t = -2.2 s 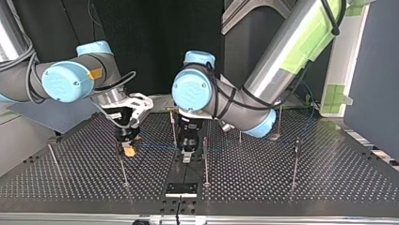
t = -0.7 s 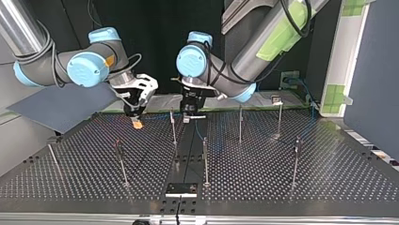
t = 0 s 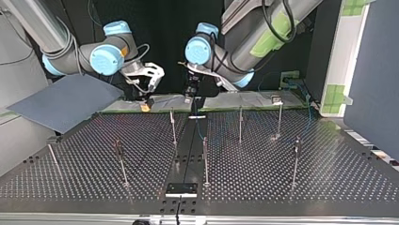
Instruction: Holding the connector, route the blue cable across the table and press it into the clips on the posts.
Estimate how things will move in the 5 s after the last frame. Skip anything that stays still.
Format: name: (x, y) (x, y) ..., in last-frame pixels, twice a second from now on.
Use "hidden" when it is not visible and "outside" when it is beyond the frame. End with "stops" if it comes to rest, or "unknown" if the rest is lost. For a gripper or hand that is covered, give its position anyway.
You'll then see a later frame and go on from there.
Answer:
blue cable with connector: (229, 118) (228, 119) (227, 121) (226, 122) (225, 123) (224, 123) (223, 123) (222, 123) stops
robot's left gripper: (187, 101) (182, 107) (182, 112) (185, 118) (186, 117) (182, 110) (181, 111) (185, 118) (191, 129) (189, 120) (182, 111)
robot's right gripper: (148, 104) (149, 103) (145, 105) (140, 108) (137, 110) (137, 111) (136, 112) (133, 113) (128, 116) stops

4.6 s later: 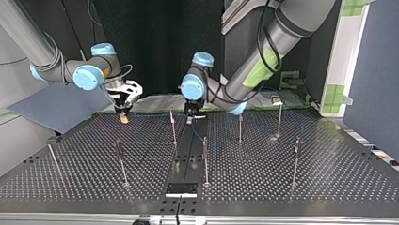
robot's left gripper: (189, 119) (178, 107) (164, 100) (154, 106) (151, 108) (150, 115) (154, 102) (156, 100) (156, 102) (152, 108) (152, 116)
robot's right gripper: (128, 116) (129, 116) (127, 115) (121, 118) (120, 118) stops

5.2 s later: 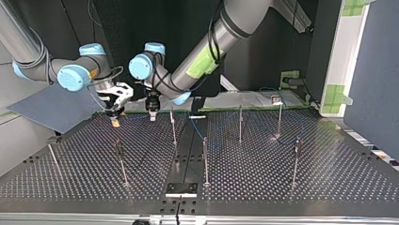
blue cable with connector: (217, 125) (217, 125) (216, 125) (212, 126) (208, 127) (205, 129) stops
robot's left gripper: (152, 117) (152, 119) (152, 120) (148, 124) (142, 126) (136, 139) (137, 151) (140, 152) (144, 152) (142, 140) (139, 128)
robot's right gripper: (120, 120) (121, 120) (118, 122) (111, 128) (96, 136) (90, 139) (80, 146) stops

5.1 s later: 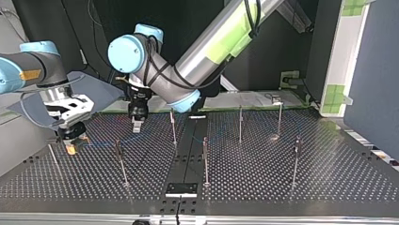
robot's left gripper: (135, 126) (125, 117) (142, 123) (149, 109) (156, 98) (166, 91) (182, 83) (193, 68) (202, 56) (204, 54) (205, 54)

